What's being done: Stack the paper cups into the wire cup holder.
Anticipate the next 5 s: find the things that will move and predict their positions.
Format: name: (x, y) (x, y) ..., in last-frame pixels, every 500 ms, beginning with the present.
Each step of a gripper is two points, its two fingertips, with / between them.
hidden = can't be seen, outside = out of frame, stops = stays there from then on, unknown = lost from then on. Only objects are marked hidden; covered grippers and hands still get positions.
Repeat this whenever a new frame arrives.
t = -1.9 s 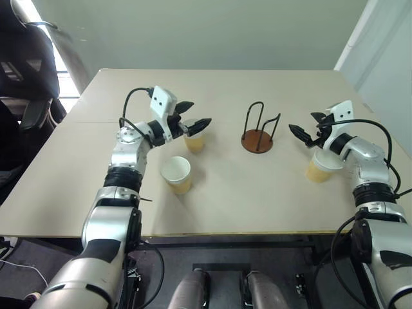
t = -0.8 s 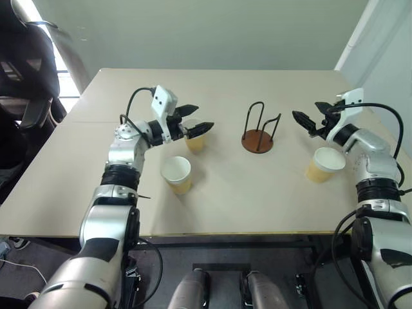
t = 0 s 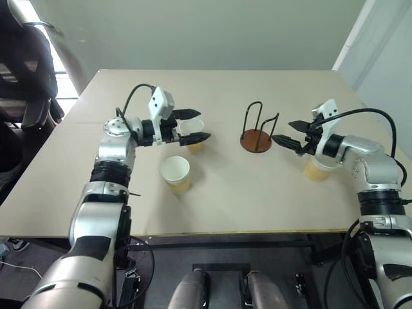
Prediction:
wire cup holder with wooden base: (259, 131) (259, 131) (259, 131) (258, 131) (250, 136) (241, 142) (238, 155) (237, 157) (232, 159) stops
left gripper: (201, 113)/(211, 135) (198, 111)/(208, 132) (198, 107)/(208, 129) (198, 106)/(208, 128) (198, 107)/(208, 129) (198, 108)/(208, 130) (197, 109)/(207, 130) (196, 108)/(206, 130) (195, 109)/(205, 130) (195, 107)/(205, 129) (196, 104)/(206, 126)
right gripper: (288, 123)/(271, 136) (279, 125)/(262, 140) (268, 126)/(252, 142) (259, 131)/(252, 138) (252, 137)/(248, 140) (245, 142)/(243, 145) (245, 154)/(243, 157) (243, 155)/(242, 159) (240, 157)/(239, 161) (240, 152)/(241, 163) (243, 144)/(247, 167)

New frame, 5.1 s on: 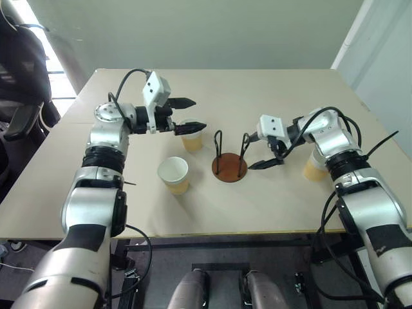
yellow and white paper cup: (324, 165) (324, 165) (324, 165) (324, 165) (324, 165) (325, 165) (328, 165) (328, 165) (326, 164) (306, 145) (286, 126)
left gripper: (196, 103)/(207, 126) (196, 104)/(207, 126) (199, 108)/(207, 131) (205, 109)/(210, 133) (203, 113)/(206, 138) (203, 115)/(204, 140) (203, 115)/(205, 140) (203, 115)/(205, 140) (205, 114)/(206, 140) (203, 117)/(203, 142) (199, 119)/(200, 144)
right gripper: (244, 142)/(248, 168) (257, 141)/(261, 167) (264, 131)/(267, 158) (291, 136)/(293, 166) (302, 146)/(307, 175) (312, 153)/(318, 182) (317, 153)/(323, 182) (327, 159)/(334, 187) (324, 161)/(324, 173) (307, 150)/(306, 156) (288, 132)/(287, 139)

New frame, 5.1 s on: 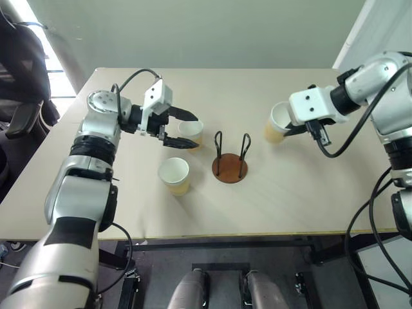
yellow and white paper cup: (282, 122) (259, 117) (239, 117) (236, 123) (235, 135) (233, 148) (232, 156) stops
left gripper: (198, 120)/(199, 145) (200, 121)/(201, 146) (202, 122)/(203, 147) (200, 120)/(202, 146) (199, 117)/(201, 143) (197, 114)/(201, 139) (195, 113)/(198, 138) (190, 112)/(192, 138) (187, 115)/(189, 141) (186, 119)/(186, 143) (188, 124)/(186, 148)
right gripper: (285, 129)/(283, 135) (263, 124)/(262, 130) (245, 124)/(244, 131) (241, 131)/(241, 137) (245, 121)/(244, 134) (251, 108)/(247, 129) (259, 108)/(256, 134) (273, 116)/(272, 143) (278, 119)/(277, 146) stops

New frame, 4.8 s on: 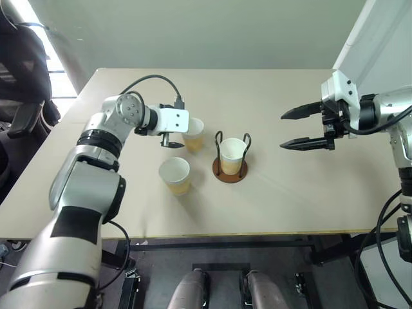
yellow and white paper cup: (192, 135) (192, 135) (190, 136) (188, 141) (192, 123) (206, 104) (223, 96) (231, 104) (231, 118) (230, 126) (231, 144)
left gripper: (186, 122)/(185, 145) (191, 128)/(189, 151) (189, 138)/(187, 146) (188, 147)/(187, 151) (194, 131)/(192, 135) (206, 113)/(205, 118) (222, 106)/(221, 111) (230, 114)/(229, 118) (229, 127)/(227, 131) (226, 135)/(224, 139) (227, 140)/(221, 149)
right gripper: (281, 118)/(279, 145) (280, 118)/(279, 147) (281, 118)/(281, 146) (287, 119)/(287, 148) (289, 125)/(291, 154) (290, 130)/(293, 159) (293, 129)/(296, 158) stops

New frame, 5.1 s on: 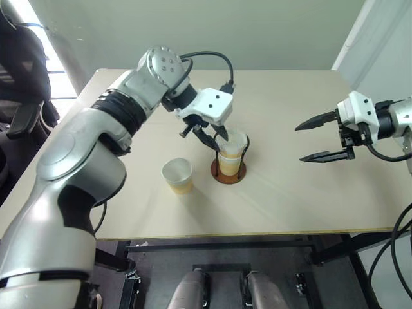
yellow and white paper cup: (176, 176) (176, 176) (176, 176) (176, 176) (176, 176) (176, 176) (176, 176) (175, 179) (174, 182) (180, 142) (196, 111)
left gripper: (228, 141)/(220, 151) (239, 120)/(223, 149) (213, 129)/(194, 158) (187, 139)/(165, 168) (165, 169)/(140, 196) (167, 173)/(141, 199) (171, 179)/(148, 200) (173, 185)/(160, 198) (169, 189)/(167, 192) (177, 149)/(175, 153) (194, 118)/(192, 122)
right gripper: (295, 130)/(299, 160) (298, 131)/(302, 160) (294, 136)/(301, 167) (290, 142)/(300, 174) (290, 142)/(300, 173) (288, 143)/(298, 173) (286, 143)/(297, 173) (283, 143)/(292, 172) (279, 139)/(287, 167) (284, 143)/(292, 172) (288, 142)/(295, 170)

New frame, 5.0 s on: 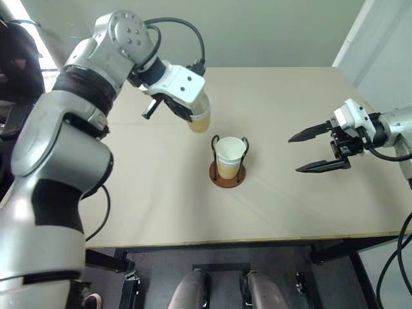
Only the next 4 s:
yellow and white paper cup: (196, 111) (231, 102) (235, 118) (236, 131) (231, 135) (233, 151) stops
left gripper: (194, 118)/(192, 122) (227, 111)/(225, 116) (230, 126)/(228, 130) (230, 138)/(227, 142) (226, 136)/(220, 144) (233, 125)/(217, 146) (244, 87)/(244, 110) (219, 65)/(234, 83) (183, 80)/(203, 93)
right gripper: (288, 142)/(295, 170) (292, 140)/(299, 169) (295, 142)/(302, 171) (296, 142)/(303, 171) (296, 143)/(303, 172) (296, 144)/(302, 171) (297, 131)/(296, 155) (300, 111)/(290, 130) (305, 102)/(287, 115)

